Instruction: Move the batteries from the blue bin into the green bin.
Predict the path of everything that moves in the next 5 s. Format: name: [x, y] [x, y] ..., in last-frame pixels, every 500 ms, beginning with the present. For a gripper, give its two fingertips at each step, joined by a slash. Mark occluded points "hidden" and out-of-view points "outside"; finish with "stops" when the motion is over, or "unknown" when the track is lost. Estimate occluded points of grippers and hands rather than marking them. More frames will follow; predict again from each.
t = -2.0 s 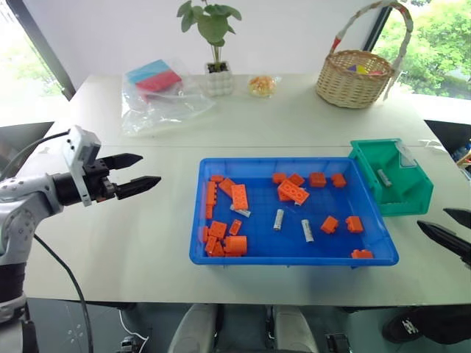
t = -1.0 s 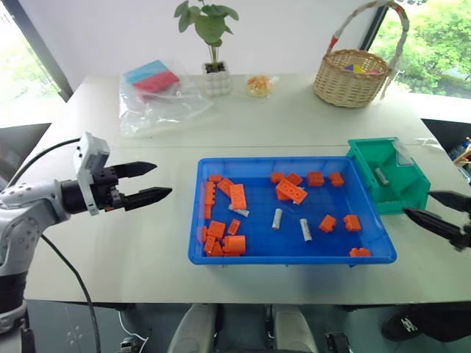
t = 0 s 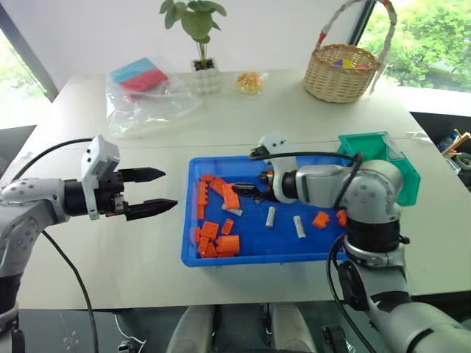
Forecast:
gray battery: [233, 210] [230, 210] [229, 209] [233, 208] [241, 202] hidden hidden [241, 199] [265, 189] [378, 143] hidden
long orange brick: [230, 196] [229, 196] [227, 195] [226, 190] [202, 185] [204, 194] [209, 195] [213, 196] stops
long orange brick: [222, 188] [219, 188] [218, 188] [217, 188] [211, 185] [215, 183] [218, 182] [222, 180] stops
left gripper: [166, 174]/[178, 202] [166, 170]/[179, 199] [166, 168]/[178, 196] [163, 163]/[176, 191] [166, 160]/[180, 188] [169, 163]/[181, 192] [172, 166]/[183, 196] [175, 170]/[185, 200] [178, 169]/[188, 200] [191, 165]/[199, 197] [188, 165]/[197, 197]
right gripper: [235, 185]/[231, 188] [228, 188]/[224, 192] [223, 191]/[220, 195] [226, 194]/[222, 198] [204, 191]/[200, 195] [210, 195]/[206, 203] [222, 194]/[219, 207] [234, 193]/[231, 210] [263, 186]/[261, 192] [374, 144]/[371, 149] [364, 157]/[360, 162]

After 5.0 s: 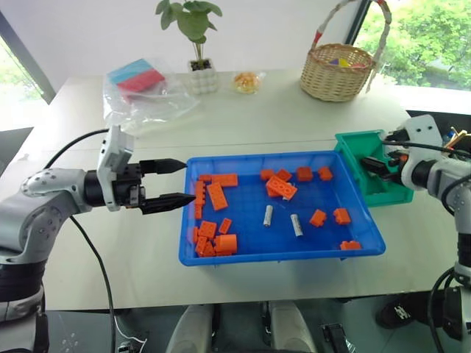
gray battery: [268, 215] [272, 217] [268, 216] [265, 215] [282, 206] [377, 162] [369, 188] [380, 192] [378, 193] hidden [376, 191]
gray battery: [297, 225] [301, 227] [299, 226] [298, 226] hidden [296, 225] [296, 225] [303, 228] [302, 227] [316, 199] [385, 166]
small orange brick: [318, 218] [322, 221] hidden hidden hidden [318, 218] [317, 218] hidden hidden [332, 228] [330, 228]
left gripper: [188, 165]/[197, 197] [188, 166]/[197, 199] [187, 167]/[196, 199] [187, 166]/[196, 199] [187, 163]/[196, 196] [192, 162]/[200, 195] [194, 161]/[202, 194] [194, 161]/[202, 194] [195, 160]/[202, 193] [195, 160]/[203, 193] [199, 156]/[207, 189]
right gripper: [364, 157]/[360, 162] [286, 175]/[266, 188] [272, 204]/[255, 213] [264, 215]/[257, 219] [284, 207]/[280, 211] [378, 165]/[372, 169] [373, 154]/[364, 159] [311, 215]/[298, 219] [304, 224]/[290, 231] [318, 197]/[313, 201] [380, 157]/[372, 162]

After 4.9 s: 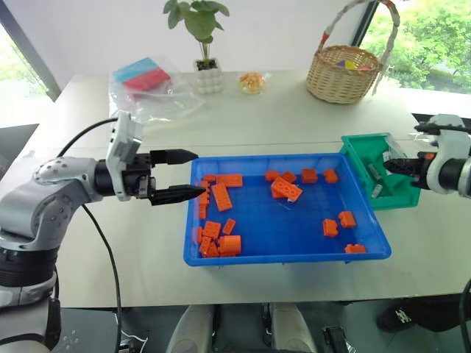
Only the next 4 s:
gray battery: [388, 162] [372, 184] hidden hidden [374, 185] stops
gray battery: [292, 194] [289, 193] hidden hidden hidden [287, 197] [286, 198] [284, 198] [342, 160]
long orange brick: [286, 189] [283, 188] [283, 188] [260, 193] [242, 199] [250, 194] stops
right gripper: [387, 161]/[383, 165] [352, 140]/[329, 152] [298, 174]/[280, 193] [269, 184]/[254, 199] [247, 194]/[232, 207] [280, 192]/[265, 203] [288, 194]/[278, 201] [284, 196]/[282, 204] [340, 159]/[337, 165]

